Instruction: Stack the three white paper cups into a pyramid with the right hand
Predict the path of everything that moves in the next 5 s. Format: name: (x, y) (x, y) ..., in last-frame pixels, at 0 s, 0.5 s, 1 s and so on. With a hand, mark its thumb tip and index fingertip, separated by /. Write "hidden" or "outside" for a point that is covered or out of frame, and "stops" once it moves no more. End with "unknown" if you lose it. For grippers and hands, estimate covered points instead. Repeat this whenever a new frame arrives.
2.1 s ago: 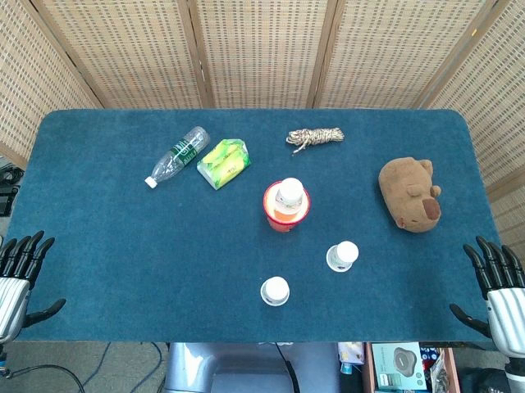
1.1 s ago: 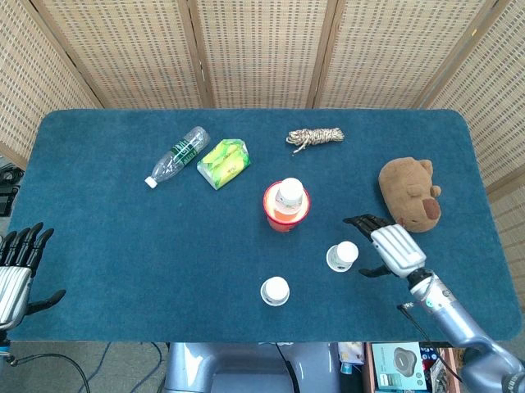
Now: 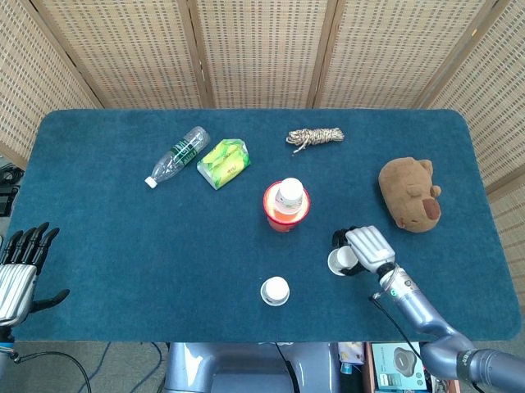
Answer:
white paper cup: (343, 260) (341, 276) (333, 291) (318, 291) (305, 290) stops
left robot hand: (69, 291)/(59, 228) (71, 292)/(62, 231) (71, 293)/(62, 231) (69, 291)/(60, 229) (67, 290)/(56, 227) (66, 289)/(56, 227) (66, 289)/(55, 227) (66, 285)/(54, 223) (64, 278)/(51, 217) (63, 275)/(48, 214) (62, 275)/(48, 214)
right robot hand: (341, 271)/(334, 246) (345, 288)/(334, 260) (338, 306)/(324, 280) (322, 305)/(307, 280) (308, 303)/(293, 277) (305, 303)/(286, 272) (308, 299)/(278, 250) (315, 259)/(291, 204) (304, 218)/(285, 157) (288, 212)/(271, 157) (287, 210)/(275, 170)

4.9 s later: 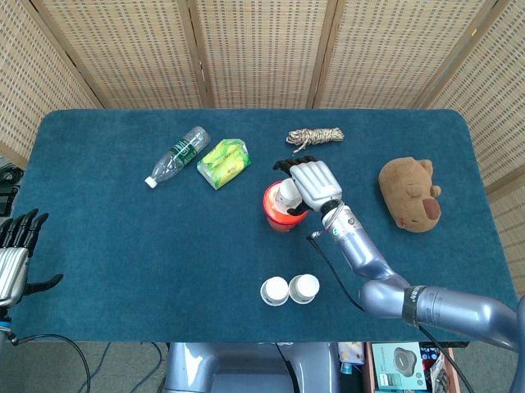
white paper cup: (289, 196) (288, 197) (286, 201) (303, 240) (310, 270) (306, 281) (298, 286) stops
left robot hand: (62, 275)/(48, 214) (63, 275)/(49, 214) (64, 276)/(51, 214) (69, 281)/(60, 217) (71, 285)/(62, 220) stops
right robot hand: (288, 211)/(274, 168) (285, 206)/(281, 179) (285, 209)/(280, 183) (304, 250)/(295, 223) (313, 281)/(303, 254) (308, 293)/(298, 268) (300, 297)/(288, 273) (298, 298)/(287, 274) (301, 298)/(285, 275) (302, 300)/(284, 272) (313, 297)/(294, 267)

